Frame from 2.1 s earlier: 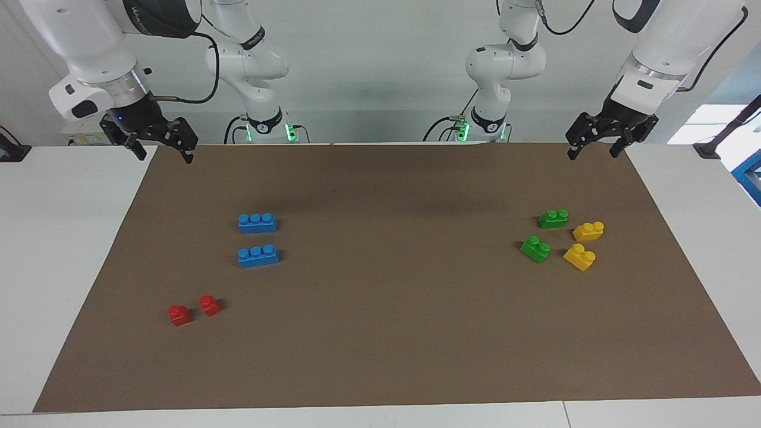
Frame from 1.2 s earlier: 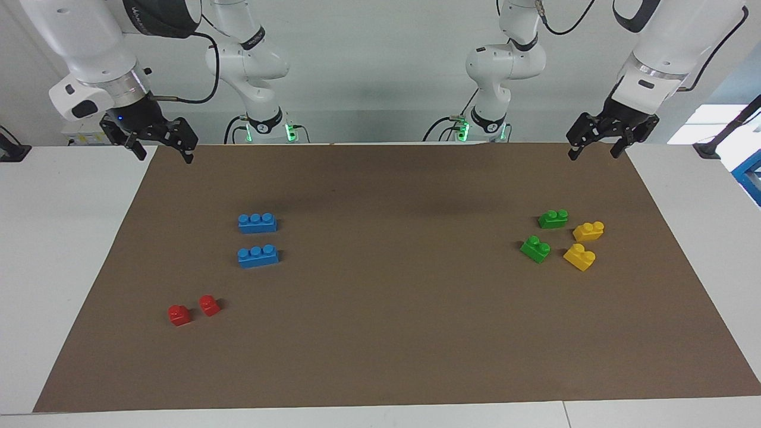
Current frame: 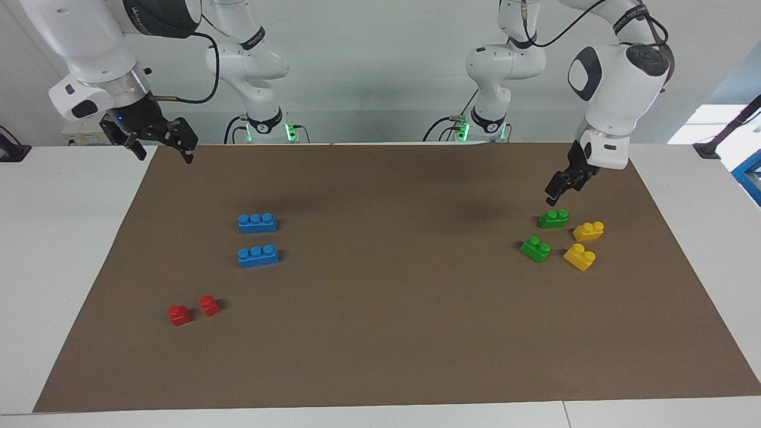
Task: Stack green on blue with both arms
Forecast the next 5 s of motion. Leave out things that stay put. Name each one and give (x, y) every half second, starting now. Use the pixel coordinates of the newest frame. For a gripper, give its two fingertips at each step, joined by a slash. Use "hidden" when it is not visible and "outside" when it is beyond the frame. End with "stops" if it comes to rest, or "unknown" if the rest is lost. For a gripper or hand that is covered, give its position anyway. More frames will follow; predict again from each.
green toy brick: (535, 248) (535, 248) (535, 248) (534, 247) (534, 247) (534, 247) (535, 247) (545, 240) (552, 210) (548, 179) (540, 173)
robot's left gripper: (553, 203)/(577, 189) (545, 236)/(559, 215) (542, 251)/(552, 228) (539, 263)/(548, 240) (540, 267)/(548, 245) (540, 263)/(545, 252) (542, 263)/(545, 254) (556, 254)/(559, 244) (566, 222)/(570, 212) (560, 192)/(562, 181) (552, 189)/(554, 178)
robot's right gripper: (145, 157)/(189, 160) (145, 157)/(189, 160) (145, 157)/(189, 160) (145, 157)/(189, 160) (145, 157)/(189, 160) (144, 157)/(187, 160) (131, 171)/(172, 178) (196, 201)/(208, 225) (222, 233)/(226, 262) (234, 243)/(232, 275) (243, 238)/(242, 269)

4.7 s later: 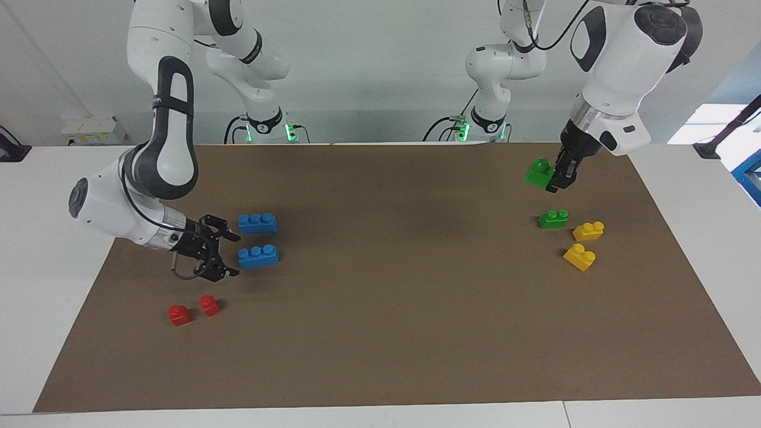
green toy brick: (541, 174) (540, 172) (540, 172) (540, 172) (540, 172) (540, 172) (540, 173) (532, 179) (495, 189) (447, 202) (415, 214)
long blue toy brick: (258, 256) (258, 256) (258, 256) (258, 256) (261, 256) (265, 255) (285, 247) (347, 232) (380, 237) (388, 241) (389, 239)
robot's left gripper: (553, 190)/(555, 179) (552, 188)/(554, 178) (552, 188)/(554, 178) (552, 188)/(554, 178) (552, 188)/(554, 178) (552, 188)/(554, 178) (552, 189)/(553, 178) (550, 192)/(549, 181) (512, 200)/(510, 190) (458, 214)/(456, 204) (426, 225)/(423, 215)
robot's right gripper: (239, 241)/(238, 273) (245, 237)/(245, 268) (245, 241)/(244, 271) (247, 244)/(245, 273) (251, 253)/(250, 268) (254, 255)/(254, 265) (272, 246)/(271, 258) (338, 228)/(338, 239) (372, 234)/(371, 244) (379, 239)/(379, 249) (379, 237)/(380, 247)

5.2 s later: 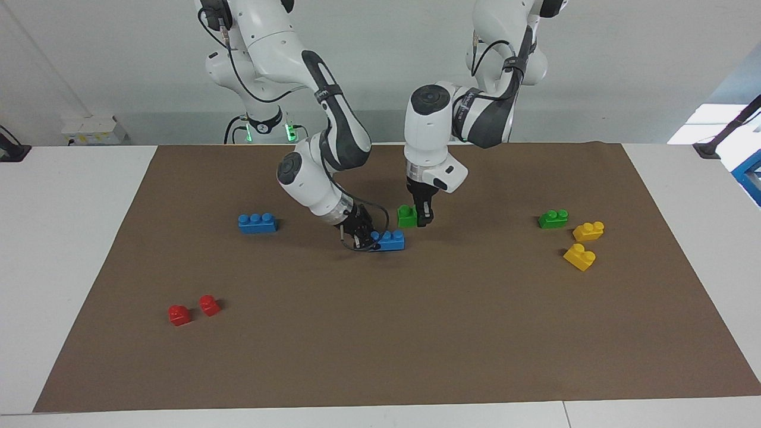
green toy brick: (409, 216) (398, 224) (392, 228) stops
robot's left gripper: (420, 228)/(418, 218) (407, 236)/(404, 227) (403, 237)/(401, 228) (401, 243)/(399, 233) (402, 247)/(400, 230) (434, 253)/(433, 227) (501, 250)/(503, 222) (563, 207)/(581, 186) (579, 177)/(614, 168) (574, 162)/(611, 155) (572, 160)/(609, 153)
robot's right gripper: (377, 238)/(377, 248) (377, 238)/(377, 248) (377, 238)/(377, 248) (377, 238)/(377, 248) (376, 238)/(376, 250) (354, 235)/(352, 262) (292, 225)/(301, 247) (201, 202)/(230, 213) (159, 164)/(199, 166) (149, 162)/(191, 165) (146, 164)/(188, 167)

